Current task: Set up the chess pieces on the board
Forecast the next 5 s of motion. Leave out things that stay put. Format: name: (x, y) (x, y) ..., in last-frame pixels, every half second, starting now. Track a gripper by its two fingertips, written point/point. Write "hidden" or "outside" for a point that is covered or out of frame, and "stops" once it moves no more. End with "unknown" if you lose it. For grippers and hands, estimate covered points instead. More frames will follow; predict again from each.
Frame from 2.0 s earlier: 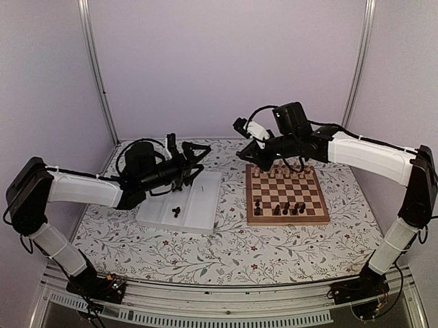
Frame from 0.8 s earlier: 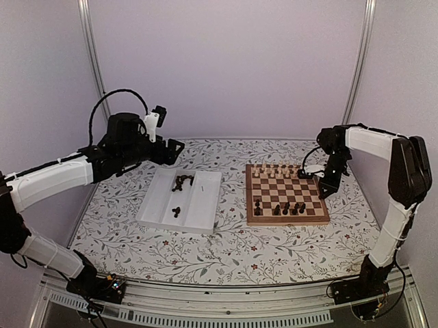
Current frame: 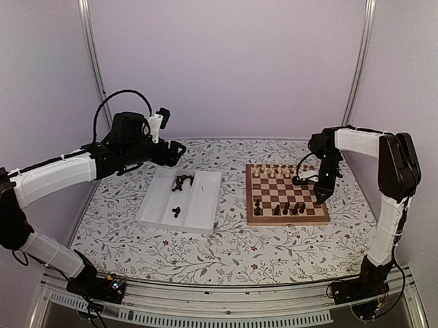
dark chess pawn: (176, 210) (176, 210) (176, 210) (176, 210) (176, 210) hidden hidden hidden hidden hidden (223, 205)
robot's left gripper: (164, 143)/(185, 149) (165, 145)/(186, 152) (167, 147)/(187, 153) (174, 171)/(183, 175) (174, 203)/(182, 206) (173, 212)/(179, 215) (174, 215)/(178, 217) (173, 214)/(175, 216) (176, 187)/(177, 189) (212, 199)/(212, 200) (221, 209)/(222, 210)
robot's right gripper: (320, 203)/(321, 200) (319, 205)/(320, 201) (318, 205)/(320, 201) (317, 179)/(320, 172) (303, 174)/(307, 169) (301, 170)/(306, 164) (301, 171)/(305, 165) (300, 171)/(304, 165) (279, 165)/(282, 159) (248, 203)/(245, 192) (234, 210)/(229, 195)

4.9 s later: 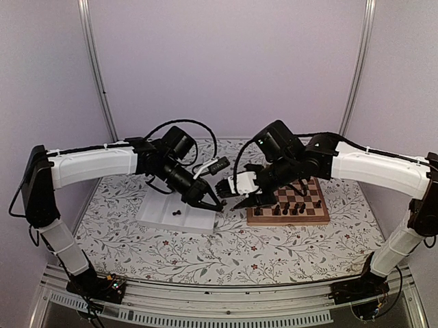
dark chess pawn: (223, 205) hidden hidden (239, 189) (242, 187) (243, 187) (243, 187) (246, 184) (260, 176) hidden (267, 199)
robot's left gripper: (221, 209)/(222, 209) (222, 213)/(222, 213) (220, 212)/(221, 213) (212, 190)/(216, 202) (229, 182)/(234, 196) (243, 181)/(246, 190) (242, 181)/(245, 188) (243, 182)/(244, 185) (256, 170)/(257, 173) (270, 182)/(271, 184) (266, 196)/(267, 198)
robot's right gripper: (235, 208)/(231, 193) (227, 216)/(222, 202) (226, 211)/(224, 206) (243, 188)/(242, 185) (243, 192)/(241, 189) (243, 192)/(241, 189) (243, 193)/(242, 190) (244, 193)/(242, 188) (286, 196)/(287, 184) (305, 185)/(311, 174) (306, 186)/(313, 175)

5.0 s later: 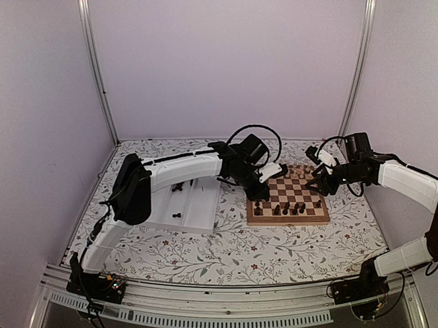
robot's left gripper: (267, 196)/(267, 198) (267, 200)/(267, 202) (267, 201)/(268, 204) (268, 199)/(272, 206) (220, 164)/(226, 172) (177, 210)/(183, 217) (175, 213)/(179, 218) (177, 214)/(180, 218) (176, 211)/(182, 218) (173, 213)/(179, 220) (168, 210)/(175, 218)
robot's right gripper: (306, 186)/(313, 175) (306, 187)/(313, 175) (306, 187)/(313, 176) (306, 187)/(313, 176) (311, 170)/(327, 153) (307, 171)/(316, 160) (306, 175)/(313, 164) (305, 176)/(312, 165) (305, 177)/(312, 166) stops

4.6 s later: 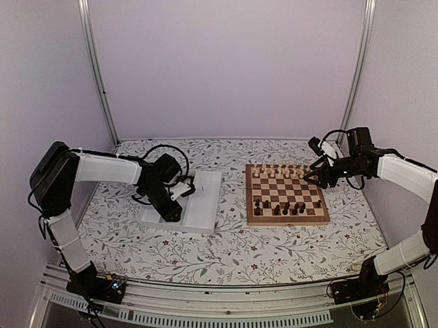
dark chess pawn: hidden hidden hidden (182, 208) (180, 208) (177, 207) (174, 205) (177, 189) (188, 169) (193, 165) (195, 164)
robot's left gripper: (172, 213)/(178, 220) (168, 212)/(176, 220) (172, 208)/(180, 217) (176, 202)/(183, 208) (177, 202)/(182, 205) (175, 206)/(180, 208) (174, 207)/(176, 208) (177, 184)/(178, 184) (187, 166)/(188, 165) (193, 161)/(194, 160) (195, 161)/(196, 159)
robot's right gripper: (305, 178)/(311, 168) (304, 180)/(310, 169) (304, 180)/(310, 169) (303, 181)/(309, 171) (302, 182)/(308, 172) (302, 182)/(308, 172) (301, 183)/(307, 174) (275, 175)/(279, 165) (219, 163)/(225, 154) (195, 164)/(201, 156) (193, 169)/(198, 163)

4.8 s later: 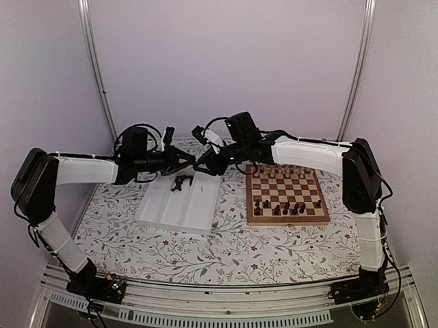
dark chess pawn: (194, 164) (195, 164) (207, 175) (264, 168) (307, 185) (309, 196) (309, 204) stops
robot's left gripper: (194, 161)/(195, 159) (196, 161)/(197, 160) (192, 151)/(199, 148) (169, 129)/(189, 135) (151, 132)/(165, 135) (157, 137)/(169, 140) (158, 139)/(170, 142) (159, 140)/(172, 143) (179, 162)/(187, 166) (176, 176)/(184, 180) (174, 186)/(184, 190)
robot's right gripper: (194, 169)/(199, 163) (194, 166)/(197, 163) (210, 175)/(211, 173) (272, 171)/(273, 169) (307, 185)/(308, 183) (310, 204)/(311, 202) (310, 205)/(311, 203) (310, 206)/(312, 201) (311, 183)/(315, 175) (299, 182)/(302, 175) (298, 181)/(301, 174)

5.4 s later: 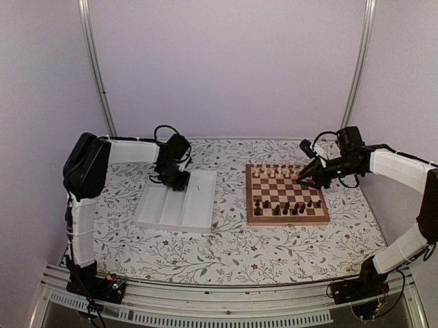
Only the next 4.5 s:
tall dark chess piece: hidden (181, 178) hidden hidden hidden hidden hidden hidden (183, 178) (191, 178)
robot's left gripper: (177, 187)/(183, 189) (172, 187)/(176, 189) (175, 178)/(183, 181) (171, 184)/(180, 187) (173, 186)/(178, 188) (171, 191)/(176, 192) (176, 193)/(180, 194) (174, 193)/(177, 194) (175, 181)/(178, 182) (182, 187)/(184, 188)
robot's right gripper: (297, 181)/(300, 174) (296, 182)/(299, 175) (291, 186)/(294, 179) (291, 186)/(294, 178) (291, 186)/(294, 178) (287, 190)/(289, 182) (286, 191)/(288, 183) (285, 192)/(287, 185) (285, 193)/(287, 185) (280, 177)/(281, 170)

